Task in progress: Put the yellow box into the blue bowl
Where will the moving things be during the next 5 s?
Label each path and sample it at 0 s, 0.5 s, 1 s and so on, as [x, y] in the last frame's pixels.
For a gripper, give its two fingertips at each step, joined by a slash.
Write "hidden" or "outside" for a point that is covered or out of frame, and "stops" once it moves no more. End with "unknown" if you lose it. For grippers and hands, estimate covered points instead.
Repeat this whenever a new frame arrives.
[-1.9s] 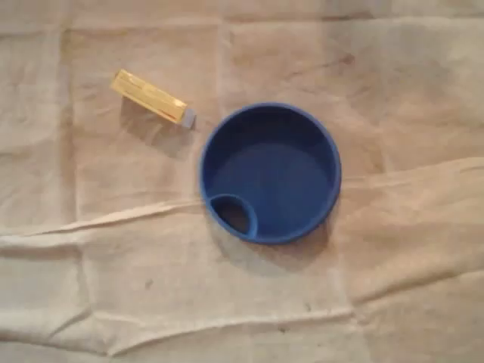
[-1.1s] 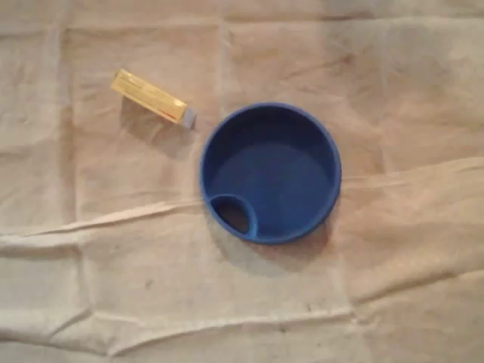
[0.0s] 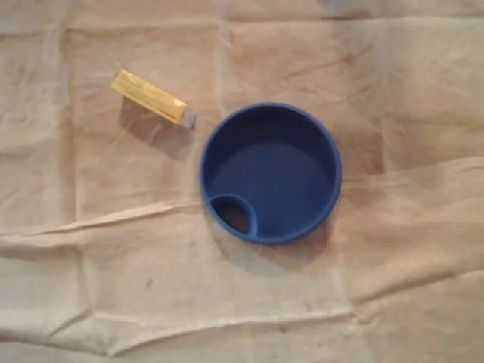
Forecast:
black robot gripper: outside outside outside [176, 19]/[200, 0] [165, 58]/[190, 15] [159, 86]/[185, 37] [155, 110]/[181, 60] [152, 134]/[178, 83] [162, 149]/[185, 95] [168, 151]/[188, 97] [163, 151]/[184, 97]

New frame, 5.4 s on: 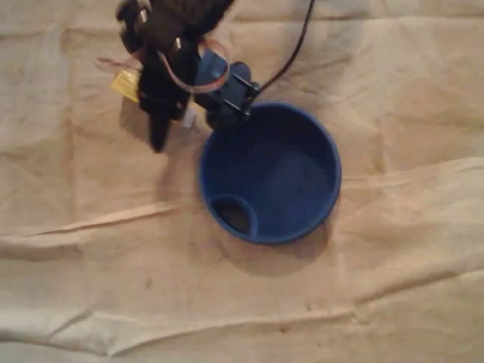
yellow box: [150, 98] [150, 98] [150, 98] [151, 99] [152, 100] [143, 95] [100, 71] [116, 67] [177, 95] [238, 143] [249, 157]
black robot gripper: [157, 151]/[179, 97] [161, 152]/[180, 98] [155, 158]/[175, 101] [160, 137]/[174, 102] [165, 121]/[173, 102] [156, 117]/[165, 98] [116, 97]/[128, 78] [137, 94]/[147, 75] [203, 118]/[210, 97] [264, 159]/[268, 131] [267, 169]/[271, 130]

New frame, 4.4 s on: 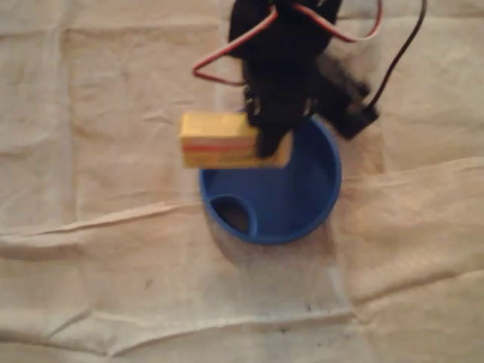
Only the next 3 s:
yellow box: [236, 141] [247, 155] [258, 168] [269, 182] [272, 175] stops
black robot gripper: [264, 157]/[268, 132] [266, 167]/[271, 131] [269, 177]/[274, 130] [271, 188]/[277, 129] [258, 169]/[266, 110] [263, 82]/[273, 38] outside

